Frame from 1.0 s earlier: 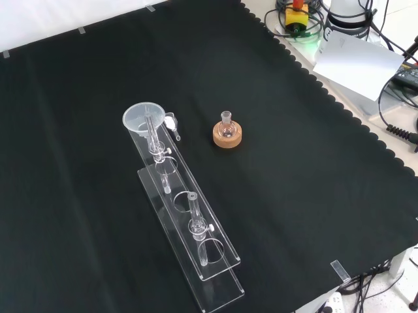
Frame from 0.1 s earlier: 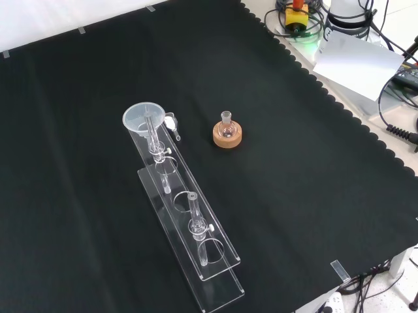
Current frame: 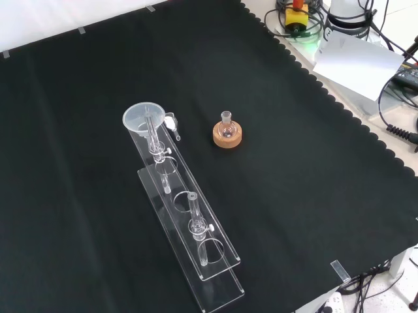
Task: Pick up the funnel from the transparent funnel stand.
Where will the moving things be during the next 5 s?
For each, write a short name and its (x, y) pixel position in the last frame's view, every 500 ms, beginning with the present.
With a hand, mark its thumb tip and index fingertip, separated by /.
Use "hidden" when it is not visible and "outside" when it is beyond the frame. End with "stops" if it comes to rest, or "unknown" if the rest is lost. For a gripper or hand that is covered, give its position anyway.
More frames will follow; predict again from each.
white five-fingered robot hand: outside outside outside (153, 21)/(113, 18) (155, 63)/(114, 66) (170, 87)/(120, 87) (177, 99)/(117, 100) (180, 111)/(115, 116) (182, 116)/(116, 122) (178, 120)/(114, 127) (174, 123)/(111, 132)

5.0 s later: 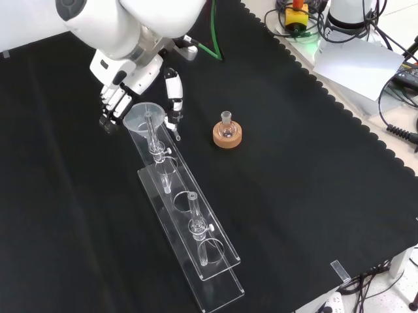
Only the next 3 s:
translucent plastic funnel: (144, 123) (144, 123) (145, 123) (147, 121) (161, 118) (154, 93) (163, 57)
glass tube with bulb and stopcock: (157, 152) (157, 152) (157, 152) (158, 152) (169, 146) (166, 147) (166, 147)
white five-fingered robot hand: (174, 123)/(110, 132) (173, 124)/(113, 132) (172, 125)/(114, 132) (173, 123)/(120, 130) (190, 116)/(137, 123) (184, 95)/(127, 98) (194, 63)/(134, 61)

